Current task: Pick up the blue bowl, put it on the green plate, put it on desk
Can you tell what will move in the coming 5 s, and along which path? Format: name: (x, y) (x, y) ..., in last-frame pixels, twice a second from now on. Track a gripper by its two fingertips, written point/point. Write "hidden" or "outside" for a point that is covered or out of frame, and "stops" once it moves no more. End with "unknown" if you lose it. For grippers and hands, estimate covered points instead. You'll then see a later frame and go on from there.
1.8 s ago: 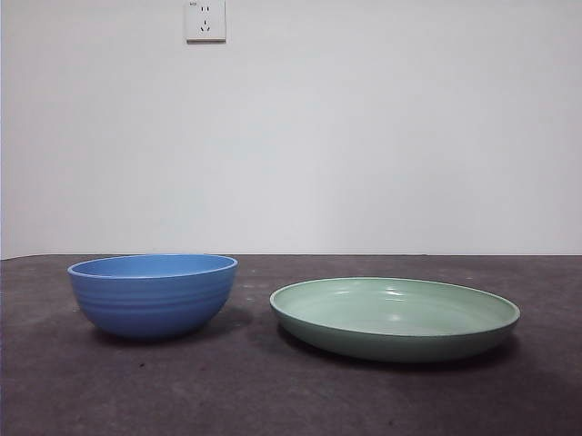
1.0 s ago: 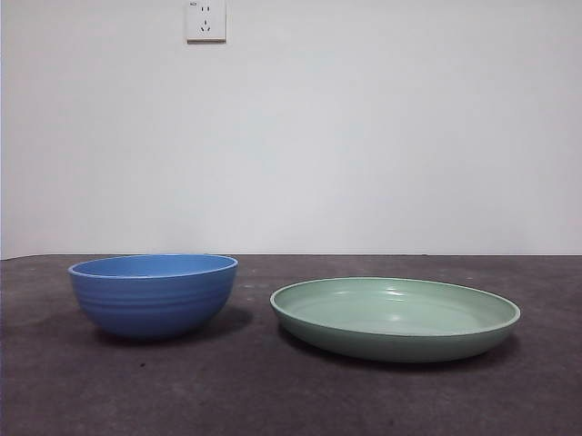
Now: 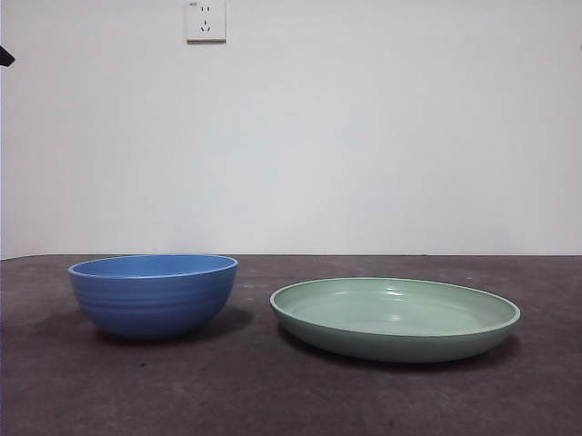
blue bowl: (153, 296) (153, 296) (153, 296) (153, 296) (153, 296) (168, 247) (267, 183) (361, 238) (380, 255) (376, 281) (375, 288)
left gripper: (0, 65)/(14, 61) (0, 69)/(13, 64) (15, 174)/(72, 142) (35, 266)/(125, 217) (72, 294)/(125, 269) (99, 244)/(119, 239) (194, 178)/(209, 175) (293, 224)/(306, 223) (313, 240)/(325, 240) (309, 262)/(341, 262) (270, 192)/(336, 175)

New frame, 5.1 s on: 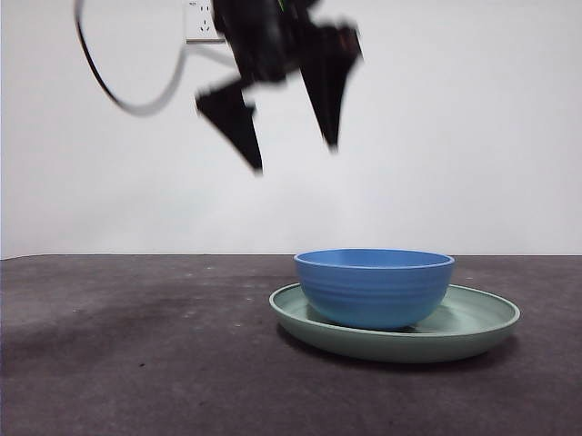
blue bowl: (375, 288) (375, 288) (375, 288) (375, 288) (375, 288) (371, 287) (317, 240) (258, 253) (244, 286) (246, 293) (246, 293)
green plate: (395, 320) (395, 320) (395, 320) (395, 320) (395, 320) (393, 320) (334, 272) (274, 285) (261, 320) (262, 327) (262, 327)
right gripper: outside outside outside outside (485, 281)/(558, 307) (479, 312)/(509, 321) (424, 267)/(436, 268) (372, 274)/(383, 274) (348, 286)/(380, 299) (370, 184)/(445, 225) outside

